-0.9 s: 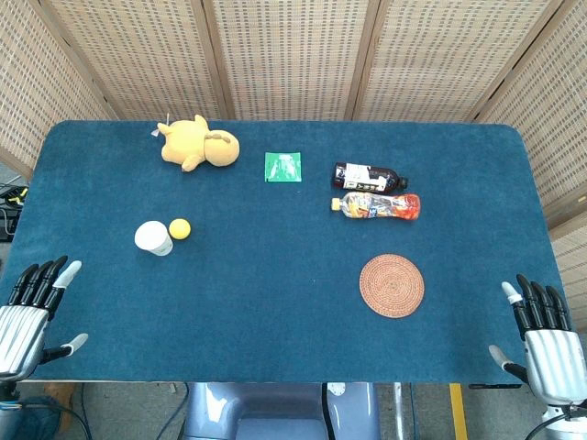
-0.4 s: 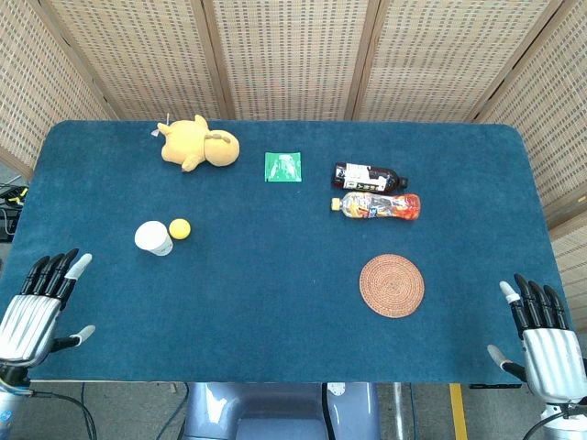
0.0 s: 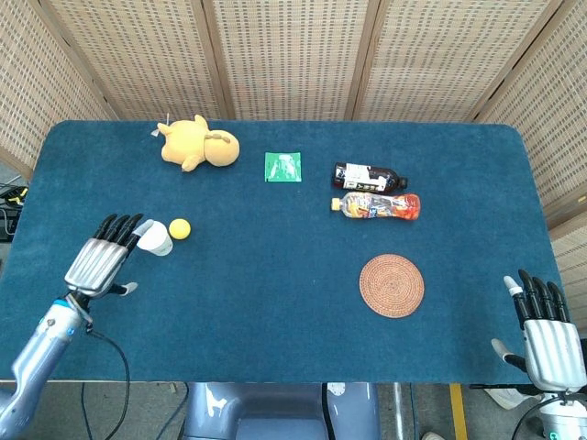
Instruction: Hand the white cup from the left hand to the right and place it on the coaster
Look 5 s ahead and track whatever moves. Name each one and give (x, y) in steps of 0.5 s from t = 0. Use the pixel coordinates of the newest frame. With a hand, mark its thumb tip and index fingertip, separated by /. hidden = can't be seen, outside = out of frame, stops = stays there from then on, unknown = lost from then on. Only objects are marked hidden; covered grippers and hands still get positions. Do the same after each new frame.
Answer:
white cup: (153, 238) (153, 238) (154, 239) (218, 261) (268, 279) (284, 287) stops
left robot hand: (136, 285)/(151, 222) (150, 258)/(176, 201) (152, 254)/(164, 218) (209, 276)/(236, 244) (256, 295)/(292, 268) (266, 301)/(317, 268) (221, 261)/(263, 209) (126, 279)/(127, 211) (103, 291)/(96, 220) (105, 293)/(100, 222) (105, 293)/(101, 221)
right robot hand: (494, 341)/(506, 279) (498, 336)/(511, 273) (498, 335)/(511, 272) (505, 332)/(522, 270) (516, 329)/(537, 268) (519, 328)/(542, 267) (515, 330)/(536, 268) (466, 320)/(465, 261) (388, 317)/(362, 263) (320, 310)/(286, 266) (300, 310)/(273, 273)

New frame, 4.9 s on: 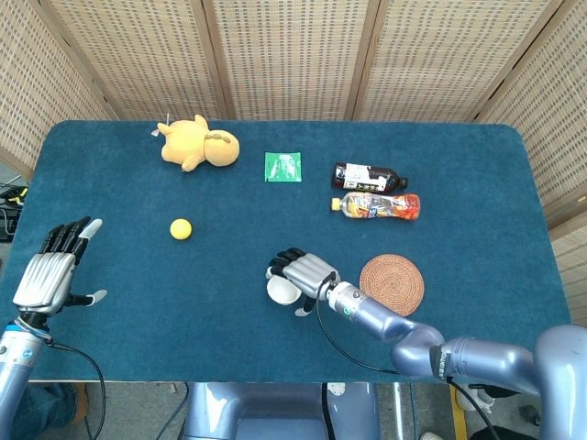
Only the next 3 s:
white cup: (284, 288) (303, 283) (344, 284) (393, 288) stops
left robot hand: (105, 292)/(100, 221) (107, 294)/(103, 222) (110, 297)/(107, 225) (112, 300)/(111, 229) (110, 304)/(109, 232) (105, 312)/(103, 240) (101, 319)/(97, 249)
right robot hand: (297, 313)/(269, 274) (310, 298)/(288, 268) (348, 293)/(333, 268) (395, 297)/(384, 272) (405, 298)/(398, 269) (426, 311)/(423, 267) (447, 323)/(448, 264)

